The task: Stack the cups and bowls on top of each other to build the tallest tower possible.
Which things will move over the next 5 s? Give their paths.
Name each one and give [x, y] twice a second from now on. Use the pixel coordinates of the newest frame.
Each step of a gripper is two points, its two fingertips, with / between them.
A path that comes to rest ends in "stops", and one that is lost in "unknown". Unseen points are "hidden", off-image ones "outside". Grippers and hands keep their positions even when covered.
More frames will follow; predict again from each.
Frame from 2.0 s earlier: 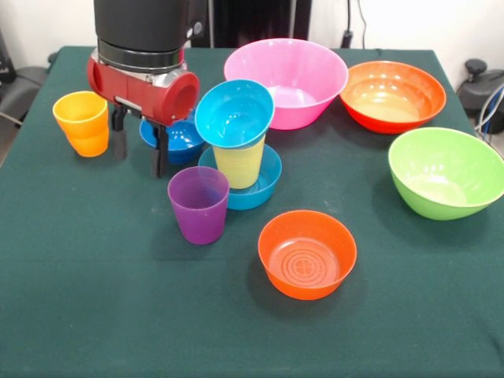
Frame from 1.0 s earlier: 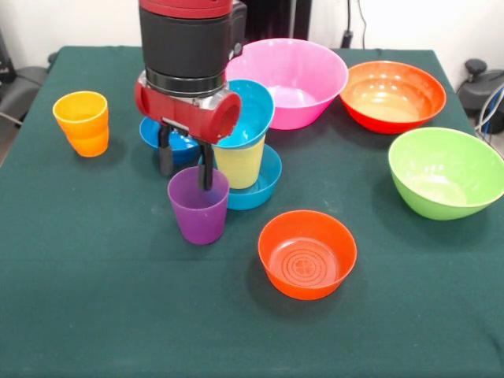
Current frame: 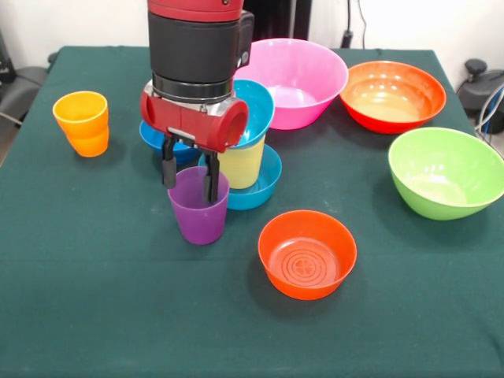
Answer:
gripper: [205, 201]/[176, 189] [204, 206]/[176, 194] [201, 208]/[173, 196] [193, 205]/[165, 193] [194, 204]/[166, 192] [201, 206]/[173, 193] [201, 206]/[173, 193] [202, 207]/[174, 194] [215, 207]/[187, 195] [219, 208]/[190, 195] [219, 214]/[192, 202]

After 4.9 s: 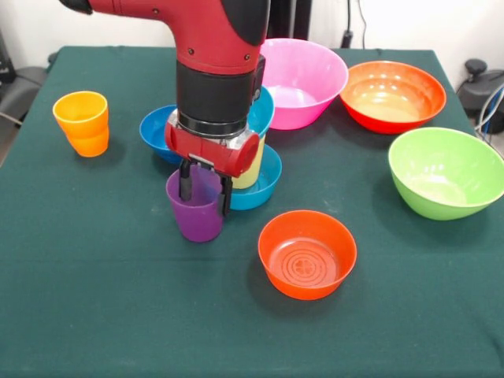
purple cup: [196, 203] [194, 202] [172, 211] [166, 216] [166, 216] [159, 210] [149, 185] [144, 175] [142, 171] [143, 167] [145, 133]
gripper: [219, 214]/[192, 202] [219, 216]/[193, 204] [191, 222]/[191, 222] [187, 225]/[187, 225] [187, 225]/[187, 225] [181, 218]/[181, 218] [173, 190]/[173, 190] [166, 176]/[166, 176] [168, 176]/[168, 176] [169, 174]/[169, 174] [170, 138]/[170, 138]

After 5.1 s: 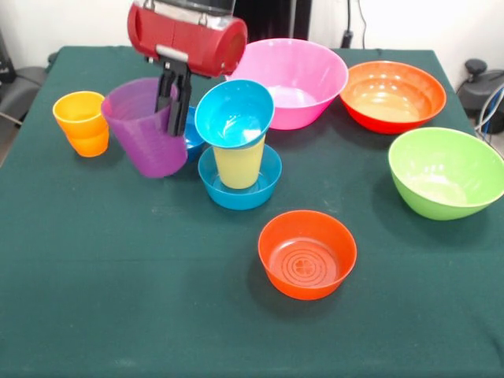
purple cup: [146, 126] [146, 106] [153, 106] [163, 108] [168, 109] [171, 107] [184, 105] [196, 100] [202, 99] [206, 99] [213, 98]
gripper: [170, 130]/[170, 130] [173, 111]/[173, 111] [180, 112]/[180, 112] [192, 114]/[192, 114] [193, 115]/[193, 115] [196, 113]/[196, 113] [212, 111]/[212, 111] [225, 103]/[225, 103] [228, 103]/[228, 103] [233, 104]/[233, 104] [240, 104]/[240, 104]

